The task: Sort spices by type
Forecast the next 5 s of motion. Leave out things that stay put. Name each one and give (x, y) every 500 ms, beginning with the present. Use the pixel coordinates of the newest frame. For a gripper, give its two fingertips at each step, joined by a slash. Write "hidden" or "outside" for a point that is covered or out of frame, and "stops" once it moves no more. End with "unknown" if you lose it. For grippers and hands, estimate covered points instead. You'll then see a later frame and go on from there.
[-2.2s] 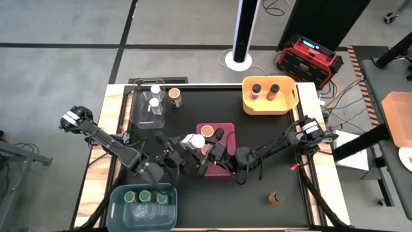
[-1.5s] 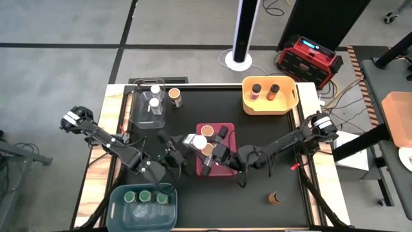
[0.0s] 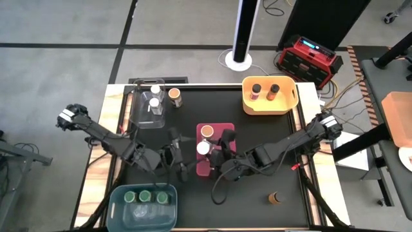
white-capped spice bottle: (204, 149) (204, 149) (204, 150) (202, 144) (184, 128) (156, 108) (147, 106) (143, 107) (136, 102) (138, 103) (140, 105)
left gripper: (194, 139)/(198, 160) (201, 139)/(204, 160) (206, 142)/(207, 158) (205, 138)/(206, 150) (185, 122)/(189, 134) (156, 104)/(162, 115) (148, 102)/(154, 112) (143, 103)/(150, 112) (137, 98)/(143, 107) (139, 99)/(145, 109) (141, 100)/(146, 110)
right gripper: (202, 142)/(199, 153) (202, 143)/(199, 154) (202, 143)/(199, 154) (205, 137)/(200, 154) (210, 131)/(203, 150) (215, 127)/(209, 145) (213, 125)/(208, 142) stops

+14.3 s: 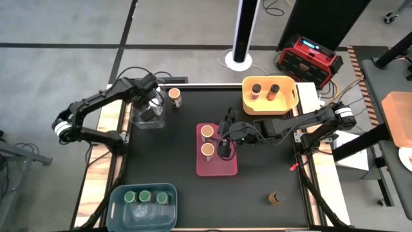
left gripper: (138, 104)/(148, 110) (136, 103)/(149, 111) (137, 99)/(154, 112) (140, 98)/(157, 111) (137, 99)/(154, 112) (135, 101)/(152, 113) (135, 102)/(151, 113) (137, 103)/(150, 112) (137, 104)/(148, 112) stops

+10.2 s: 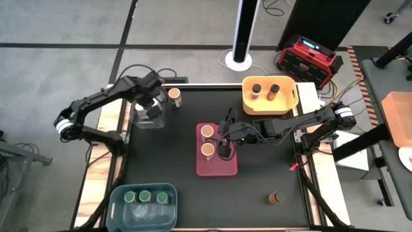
left gripper: (138, 99)/(155, 112) (138, 99)/(156, 111) (138, 99)/(156, 111) (138, 99)/(156, 111) (138, 99)/(156, 111) (139, 99)/(156, 112) (142, 100)/(157, 115) (146, 115)/(161, 128) (147, 117)/(163, 127) (155, 106)/(170, 117) (163, 96)/(178, 107)
right gripper: (210, 126)/(206, 142) (210, 126)/(206, 142) (210, 126)/(206, 142) (210, 126)/(206, 142) (210, 126)/(206, 142) (211, 126)/(207, 142) (214, 124)/(210, 139) (225, 124)/(220, 139) (227, 125)/(221, 140) (238, 125)/(232, 140) (248, 124)/(243, 140)

